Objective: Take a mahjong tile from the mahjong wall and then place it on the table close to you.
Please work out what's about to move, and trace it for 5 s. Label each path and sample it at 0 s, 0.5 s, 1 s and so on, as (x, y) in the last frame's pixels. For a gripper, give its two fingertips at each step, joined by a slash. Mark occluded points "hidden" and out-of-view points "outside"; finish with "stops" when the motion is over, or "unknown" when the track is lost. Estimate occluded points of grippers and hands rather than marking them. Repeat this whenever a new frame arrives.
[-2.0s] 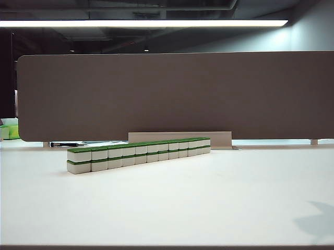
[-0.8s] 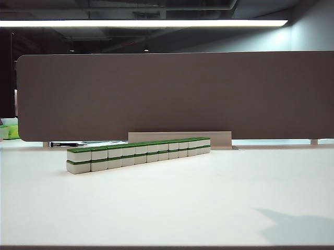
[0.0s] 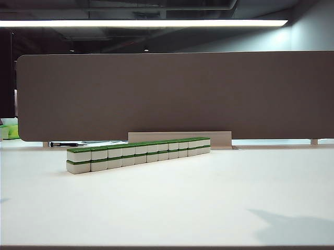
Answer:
robot's left gripper: outside outside outside/(1, 82) (13, 87)/(15, 87) (38, 84)/(40, 83) (46, 93)/(47, 93) (59, 93)/(60, 93) (70, 101)/(71, 101) (79, 109)/(80, 109) (78, 120)/(79, 120) (73, 131)/(78, 131)
robot's right gripper: outside outside outside (330, 26)/(330, 26) (303, 24)/(303, 24) (261, 45)/(261, 45) (249, 59)/(249, 59) (249, 59)/(249, 59) (249, 59)/(249, 59) (249, 58)/(249, 58) (248, 56)/(248, 56)

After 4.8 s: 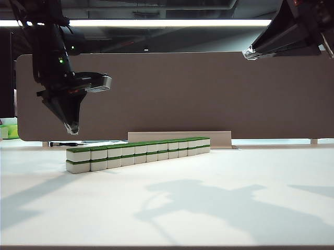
green and white mahjong tile: (79, 155) (79, 155) (79, 155) (79, 155) (79, 155) (78, 155) (78, 155) (77, 155) (73, 156) (76, 138) (108, 129)
green and white mahjong tile: (78, 167) (78, 167) (78, 167) (78, 167) (78, 167) (78, 167) (78, 167) (77, 167) (73, 168) (77, 150) (110, 141)
robot's left gripper: (75, 132)/(76, 132) (70, 131)/(86, 131) (70, 132)/(88, 133) (70, 159)/(88, 161) (74, 162)/(89, 163) (68, 161)/(82, 165) (74, 165)/(88, 169) (77, 167)/(86, 170) (74, 168)/(82, 170) (68, 146)/(76, 148) (107, 143)/(115, 145)

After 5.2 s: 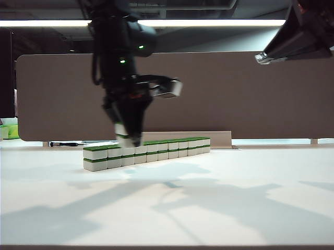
green and white mahjong tile: (128, 129) (185, 142) (202, 163) (205, 169) (205, 169) (210, 172) stops
green and white mahjong tile: (130, 141) (187, 157) (205, 179) (208, 186) (208, 186) (212, 190) stops
robot's left gripper: (128, 142)/(135, 144) (186, 152)/(193, 157) (206, 176)/(212, 183) (209, 185)/(216, 192) (209, 186)/(216, 192) (213, 189)/(221, 196) (211, 188)/(220, 197) (210, 185)/(221, 198) (199, 169)/(211, 183) (148, 159)/(154, 179) (109, 147)/(125, 166)
robot's right gripper: (262, 61)/(262, 61) (310, 66)/(310, 66) (319, 67)/(319, 67) stops

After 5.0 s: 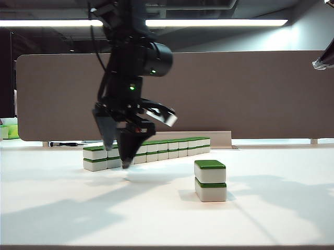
green and white mahjong tile: (95, 153) (95, 153) (95, 153) (95, 153) (95, 153) (95, 153) (95, 153) (92, 154) (91, 155) (95, 152) (100, 146)
green and white mahjong tile: (95, 165) (95, 165) (95, 165) (95, 165) (95, 165) (95, 165) (95, 165) (92, 166) (92, 167) (95, 164) (100, 158)
robot's left gripper: (111, 149)/(127, 168) (102, 122)/(119, 135) (88, 127)/(108, 137) (91, 130)/(109, 137) (91, 148)/(109, 156) (90, 159)/(106, 166) (91, 160)/(103, 166) (88, 162)/(97, 166) (86, 162)/(96, 166) (87, 166)/(100, 171) (87, 165)/(96, 169)
robot's right gripper: (318, 67)/(318, 67) (313, 65)/(313, 65) (272, 47)/(272, 47) (258, 43)/(258, 43) stops

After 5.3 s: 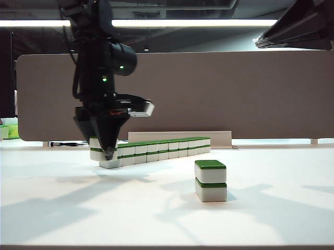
green and white mahjong tile: (103, 143) (135, 146) (158, 146) (162, 153) (162, 164) (168, 169) (169, 169) (169, 170) stops
green and white mahjong tile: (103, 155) (134, 159) (158, 161) (161, 170) (162, 182) (168, 186) (169, 186) (170, 188) stops
robot's left gripper: (97, 155)/(107, 158) (131, 160)/(135, 163) (159, 163)/(164, 167) (161, 169)/(164, 172) (163, 179)/(166, 184) (166, 187)/(168, 192) (167, 190)/(171, 195) (167, 190)/(171, 196) (167, 190)/(172, 198) (159, 187)/(163, 195) (164, 168)/(170, 172)
robot's right gripper: (259, 45)/(259, 45) (259, 45)/(259, 45) (260, 40)/(260, 40) (279, 37)/(279, 37) stops

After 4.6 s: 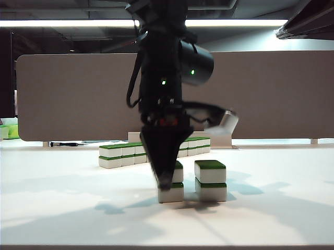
robot's left gripper: (161, 183)/(165, 191) (164, 168)/(169, 172) (158, 168)/(164, 171) (162, 125)/(173, 126) (132, 90)/(140, 91) (124, 56)/(125, 55) (97, 23)/(98, 22) (70, 11)/(71, 11) (9, 17)/(10, 16) outside outside
robot's right gripper: (280, 36)/(280, 36) (280, 36)/(280, 36) (280, 36)/(280, 36) (277, 35)/(277, 35) (282, 53)/(282, 53) (296, 78)/(296, 78) (299, 80)/(299, 80) stops

